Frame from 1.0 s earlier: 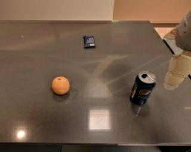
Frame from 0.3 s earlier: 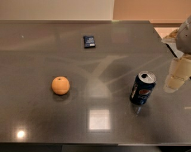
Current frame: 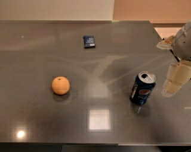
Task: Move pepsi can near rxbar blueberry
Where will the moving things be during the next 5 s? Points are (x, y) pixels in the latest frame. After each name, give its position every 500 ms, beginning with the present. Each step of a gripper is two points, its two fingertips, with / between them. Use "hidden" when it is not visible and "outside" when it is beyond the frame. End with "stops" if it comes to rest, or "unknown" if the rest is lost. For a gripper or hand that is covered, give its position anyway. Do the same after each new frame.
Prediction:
blue Pepsi can: (143, 88) (143, 88) (143, 88) (142, 89) (140, 84) (135, 73) (126, 57) (118, 44) (114, 37) (111, 38) (107, 40)
robot gripper with beige fingers: (166, 94)/(157, 46) (161, 102)/(150, 55) (156, 109)/(143, 63) (147, 102)/(138, 72) (139, 90)/(136, 71) (133, 78)/(132, 59) (123, 61)/(125, 43) (114, 47)/(118, 31) (110, 39)/(115, 25) (107, 39)/(112, 26) (104, 41)/(108, 28)

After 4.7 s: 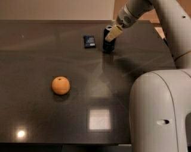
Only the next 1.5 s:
blue Pepsi can: (110, 39) (105, 41) (104, 41) (103, 41)
robot gripper with beige fingers: (106, 39)/(110, 27) (102, 41)/(107, 29) (100, 42)/(105, 29) (100, 45)/(106, 27)

